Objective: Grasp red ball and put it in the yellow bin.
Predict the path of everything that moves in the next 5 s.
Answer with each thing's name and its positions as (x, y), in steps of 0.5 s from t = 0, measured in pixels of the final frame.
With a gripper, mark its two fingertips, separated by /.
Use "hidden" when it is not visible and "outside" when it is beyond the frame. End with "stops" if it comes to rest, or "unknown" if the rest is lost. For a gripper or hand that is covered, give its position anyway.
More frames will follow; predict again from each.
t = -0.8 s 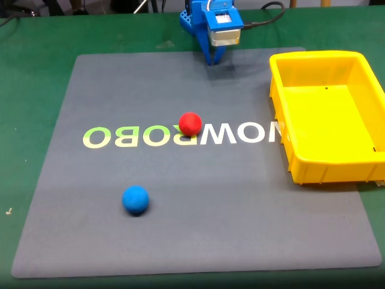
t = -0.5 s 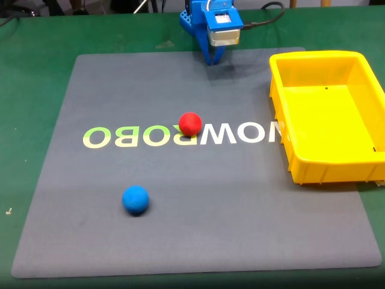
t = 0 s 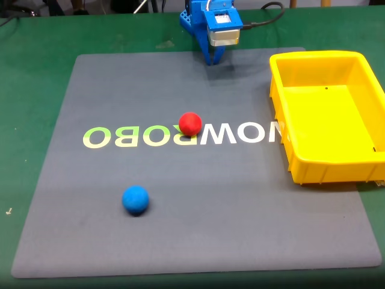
red ball: (190, 124) (190, 124) (190, 124) (190, 124) (190, 124) (190, 124) (190, 123) (191, 111) (192, 100) (258, 70) (324, 39)
blue gripper: (209, 65)/(215, 64) (209, 65)/(215, 64) (194, 75)/(213, 74) (179, 85)/(210, 85) (170, 99)/(209, 99) (171, 118)/(210, 117) (172, 132)/(210, 131) (176, 122)/(206, 122) (180, 113)/(203, 113) (249, 83)/(271, 81) (317, 54)/(338, 48)

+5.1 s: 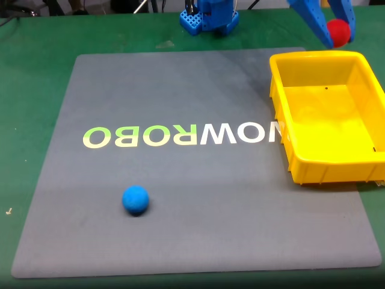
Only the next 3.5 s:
red ball: (337, 33) (347, 89) (348, 111) (353, 110) stops
blue gripper: (331, 48)/(351, 42) (326, 49)/(362, 35) (265, 45)/(291, 40) (211, 70)/(216, 68) (207, 66)/(213, 66) stops

